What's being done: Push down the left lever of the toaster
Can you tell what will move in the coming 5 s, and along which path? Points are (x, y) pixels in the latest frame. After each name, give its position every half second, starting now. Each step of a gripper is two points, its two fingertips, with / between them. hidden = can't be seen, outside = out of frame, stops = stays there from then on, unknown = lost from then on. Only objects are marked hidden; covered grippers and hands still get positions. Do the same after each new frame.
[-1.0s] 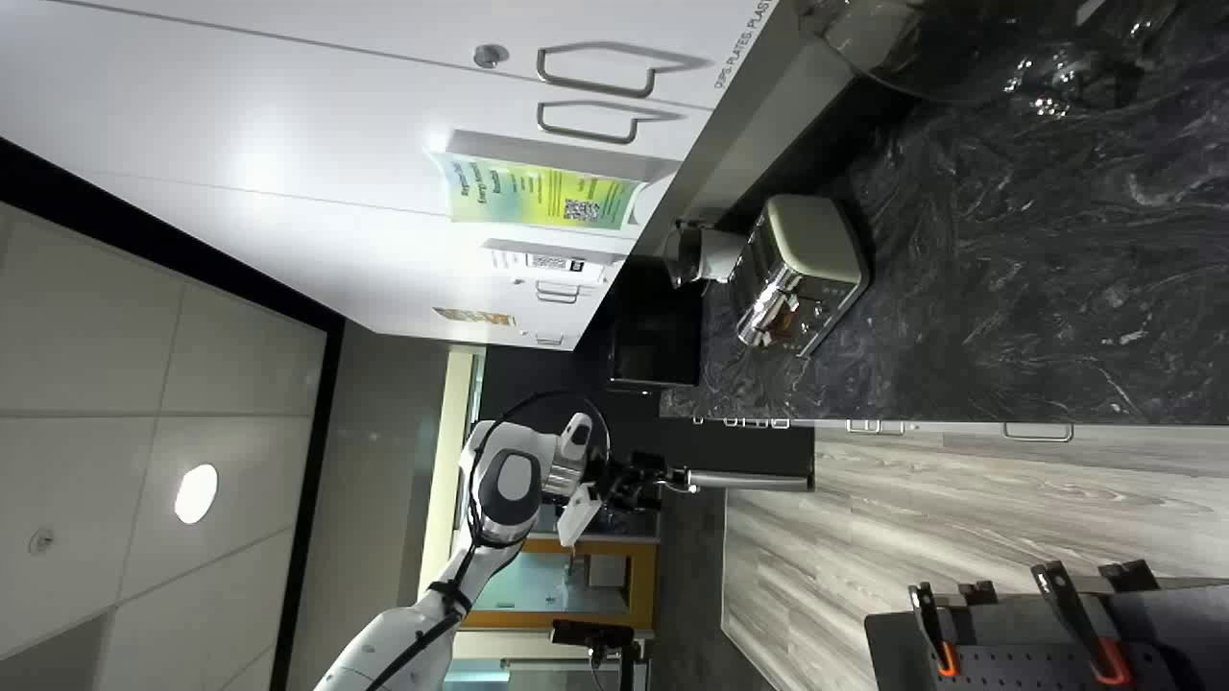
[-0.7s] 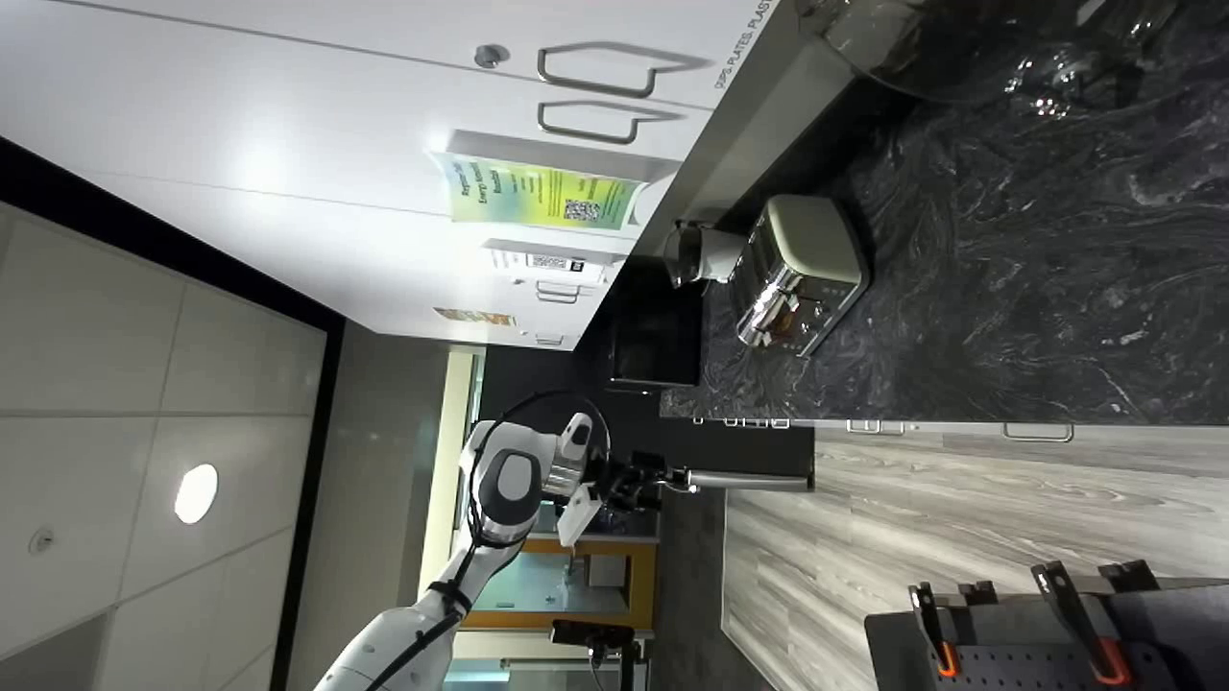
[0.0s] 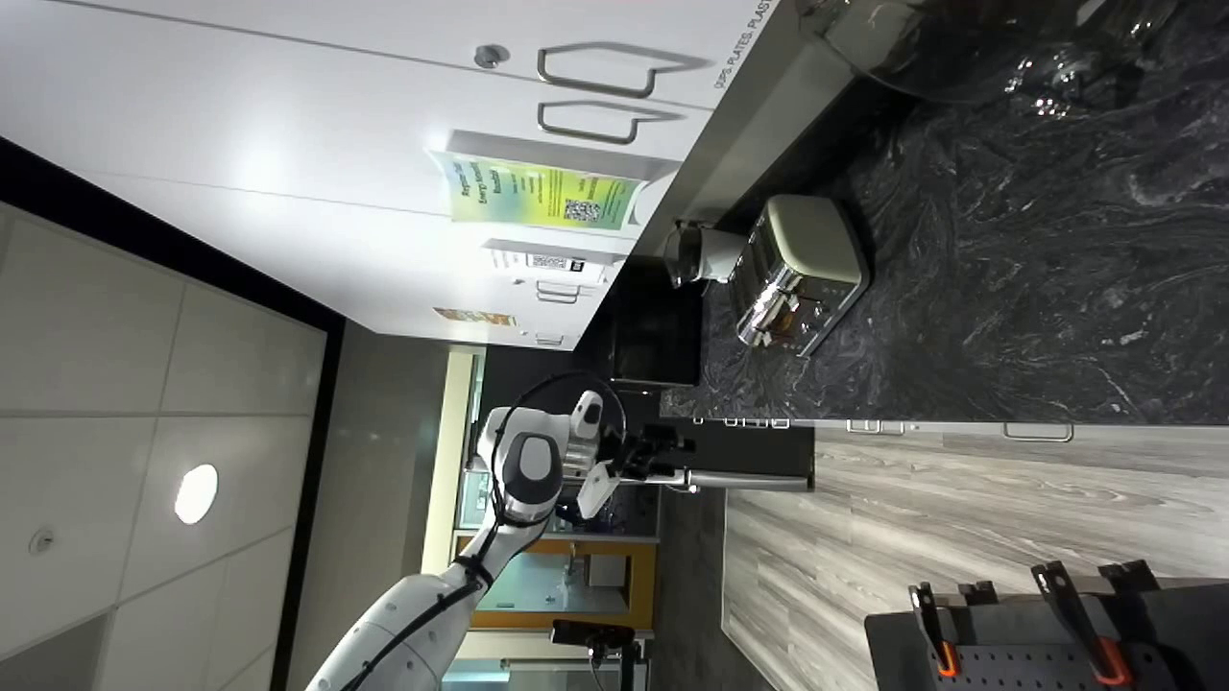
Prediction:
silver toaster lever: (764, 338) (764, 338) (764, 338) (764, 338) (764, 338) (764, 338) (764, 338) (765, 338) (772, 339) (788, 342) (791, 344)
gripper: (692, 446)/(672, 469) (714, 382)/(700, 407) (715, 352)/(701, 377) (716, 351)/(703, 375) (719, 351)/(714, 360) (728, 348)/(728, 349) (745, 351)/(745, 351) (758, 344)/(758, 344) (767, 339)/(767, 339) (783, 340)/(782, 340) (785, 340)/(784, 341)

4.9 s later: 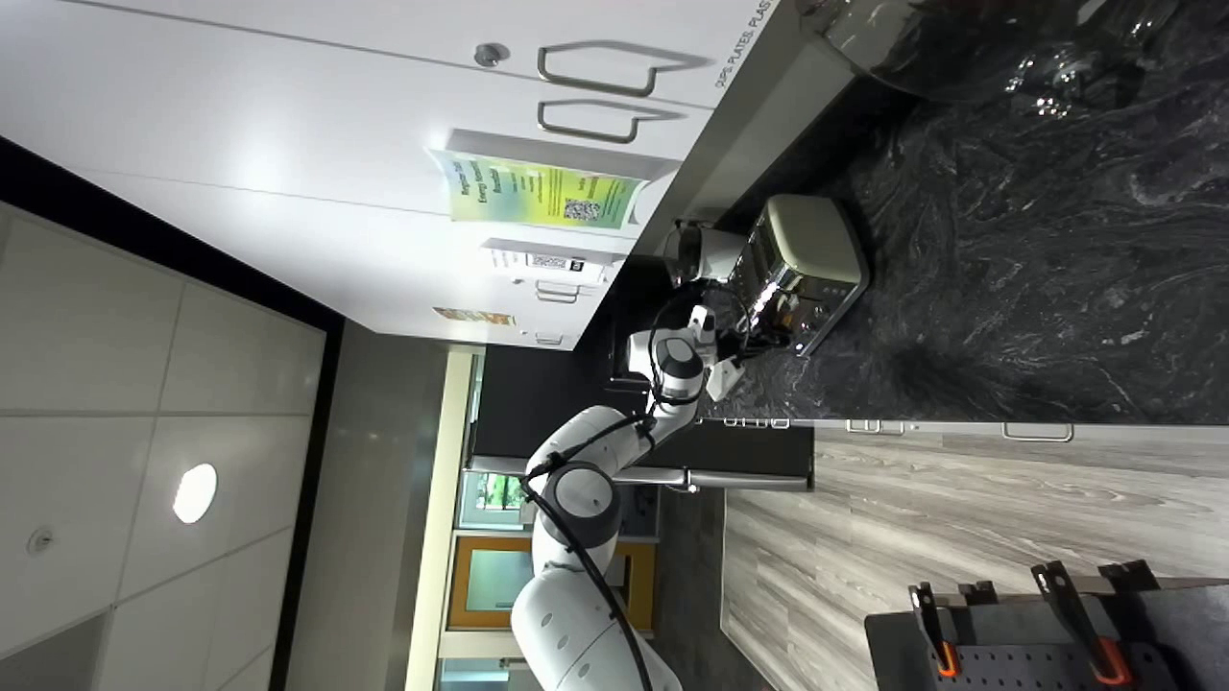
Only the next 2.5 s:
gripper: (784, 340)/(784, 341) (787, 341)/(787, 341) (771, 338)/(771, 338) (726, 346)/(726, 346) (712, 357)/(711, 359) (712, 358)/(701, 368)

